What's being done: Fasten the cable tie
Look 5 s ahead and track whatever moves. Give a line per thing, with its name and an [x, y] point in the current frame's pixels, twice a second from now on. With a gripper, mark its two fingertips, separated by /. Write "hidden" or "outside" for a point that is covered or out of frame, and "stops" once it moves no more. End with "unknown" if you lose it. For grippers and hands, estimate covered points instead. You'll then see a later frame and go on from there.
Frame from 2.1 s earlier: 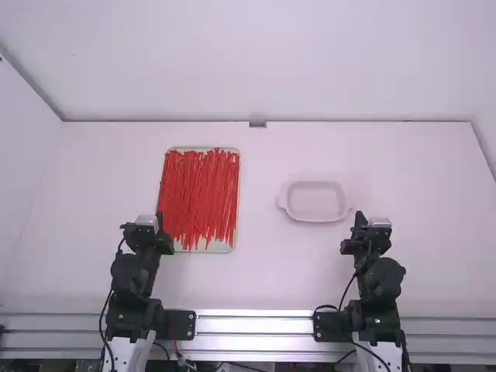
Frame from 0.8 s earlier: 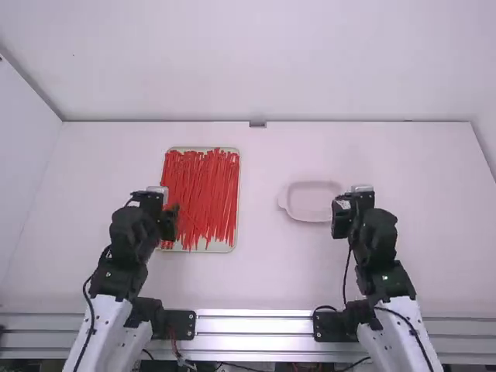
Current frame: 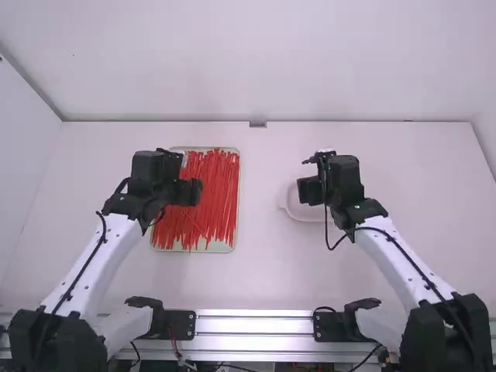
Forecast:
robot's left gripper: [175, 181]/[203, 185] [178, 173]/[208, 177] [183, 160]/[214, 164] [198, 150]/[228, 154] [205, 155]/[231, 158] [213, 161]/[229, 163] [217, 164]/[228, 166] [221, 163]/[231, 165] [221, 162]/[230, 163] [218, 169]/[227, 170] [219, 171]/[225, 172]
robot's right gripper: [300, 181]/[328, 174] [294, 180]/[325, 174] [291, 181]/[321, 175] [290, 184]/[321, 177] [288, 185]/[318, 178] stops

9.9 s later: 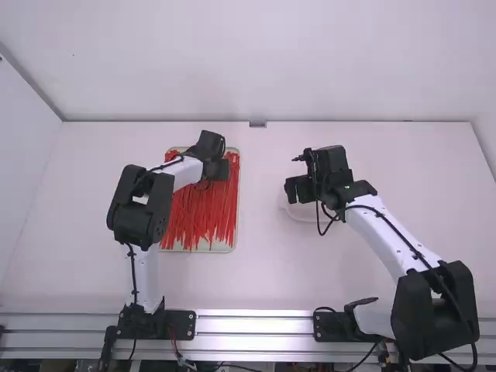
robot's left gripper: [218, 170]/[224, 170] [219, 170]/[225, 170] [217, 171]/[223, 171] [217, 171]/[222, 171] [217, 172]/[221, 172] [218, 172]/[221, 172] [220, 171]/[220, 171] [218, 169]/[218, 169] [208, 165]/[214, 165] [200, 166]/[205, 166] [199, 165]/[204, 165]

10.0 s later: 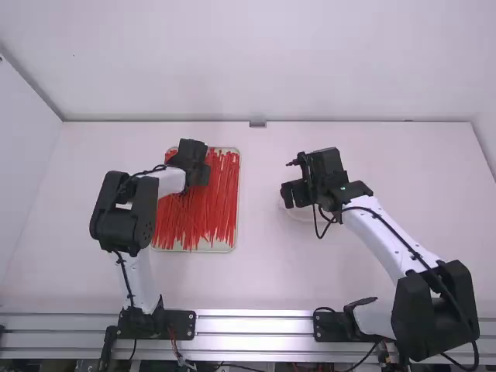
red cable tie: [195, 197] [195, 197] [195, 197] [195, 197] [195, 197] [195, 194] [186, 172] [182, 174] [193, 185] [212, 183] [230, 181]
robot's left gripper: [196, 170]/[202, 171] [197, 165]/[202, 166] [197, 167]/[202, 168] [198, 170]/[201, 170] [199, 169]/[200, 169] [203, 152]/[204, 152] [186, 103]/[188, 103] [180, 135]/[182, 136] [196, 134]/[197, 134] [215, 132]/[216, 132] [225, 129]/[226, 129]
robot's right gripper: [283, 192]/[312, 183] [283, 193]/[312, 184] [283, 193]/[312, 184] [283, 193]/[312, 184] [283, 193]/[312, 184] [283, 193]/[312, 184] [283, 192]/[312, 183] [271, 186]/[298, 175] [249, 174]/[267, 154] [229, 183]/[242, 159] [223, 186]/[233, 167]

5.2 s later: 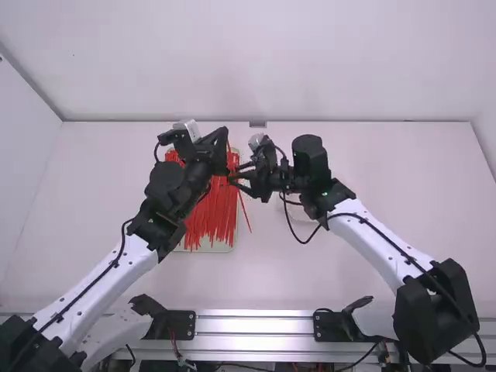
red cable tie: [238, 181] [245, 173] [267, 161] [272, 157] [271, 157] [259, 155] [253, 153] [250, 153] [250, 156] [250, 160] [250, 163]
robot's left gripper: [224, 129]/[225, 129] [220, 126]/[226, 126] [211, 124]/[237, 132] [238, 113]/[269, 147] [226, 94]/[246, 131] [244, 104]/[247, 139] [247, 119]/[247, 138] [250, 122]/[250, 135] [252, 122]/[252, 130] [252, 124]/[252, 124] [252, 125]/[252, 125]
robot's right gripper: [229, 178]/[233, 171] [235, 171]/[235, 171] [265, 154]/[265, 154] [266, 153]/[266, 153] [266, 156]/[266, 156] [254, 154]/[254, 154] [245, 152]/[245, 152] [245, 151]/[245, 151] [245, 150]/[245, 150] [245, 150]/[245, 150] [243, 167]/[248, 137]

